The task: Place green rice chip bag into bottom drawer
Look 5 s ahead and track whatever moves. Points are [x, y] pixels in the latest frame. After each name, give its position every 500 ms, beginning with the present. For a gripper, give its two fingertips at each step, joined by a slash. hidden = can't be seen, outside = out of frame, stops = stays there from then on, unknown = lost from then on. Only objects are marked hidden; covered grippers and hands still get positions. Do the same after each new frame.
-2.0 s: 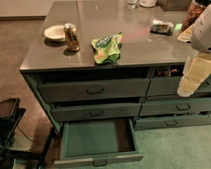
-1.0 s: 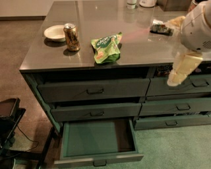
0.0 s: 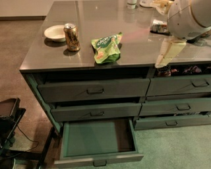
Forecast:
green rice chip bag: [106, 48] [106, 48] [106, 48] [106, 48] [106, 48] [106, 48] [106, 48] [106, 48] [104, 49] [101, 50] [102, 52]
robot gripper: [150, 4]/[158, 67] [142, 3]/[152, 66] [124, 6]/[142, 63] [109, 11]/[133, 59] [101, 17]/[131, 55] [100, 20]/[130, 54] [97, 24]/[127, 55] [94, 30]/[122, 57] [97, 37]/[116, 55] [99, 44]/[110, 54] [101, 48]/[109, 55]

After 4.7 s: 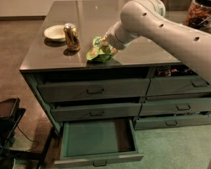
green rice chip bag: [101, 50] [103, 54] [105, 57] [115, 66] [120, 77] [121, 90] [123, 103] [118, 123] [113, 136] [110, 144] [107, 138]
robot gripper: [100, 46]/[108, 54] [102, 49]/[110, 55] [104, 52]/[112, 56] [113, 59]/[123, 62] [118, 70]/[129, 73] [122, 83]/[132, 87] [125, 95]/[135, 101] [119, 116]/[129, 122] [115, 130]/[123, 136] [111, 139]/[118, 145] [108, 135]/[115, 140]

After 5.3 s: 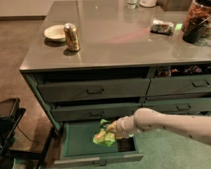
green rice chip bag: [105, 134] [105, 135] [104, 136] [103, 136] [101, 137] [99, 138] [99, 137] [99, 138] [99, 141] stops
robot gripper: [106, 131]/[113, 136] [105, 132]/[111, 136] [105, 133]/[110, 137] [103, 134]/[109, 138] [101, 136]/[106, 140] [99, 136]/[104, 140] [99, 135]/[104, 138] [98, 134]/[104, 140] [97, 132]/[105, 143] [98, 129]/[110, 145] [99, 125]/[114, 147]

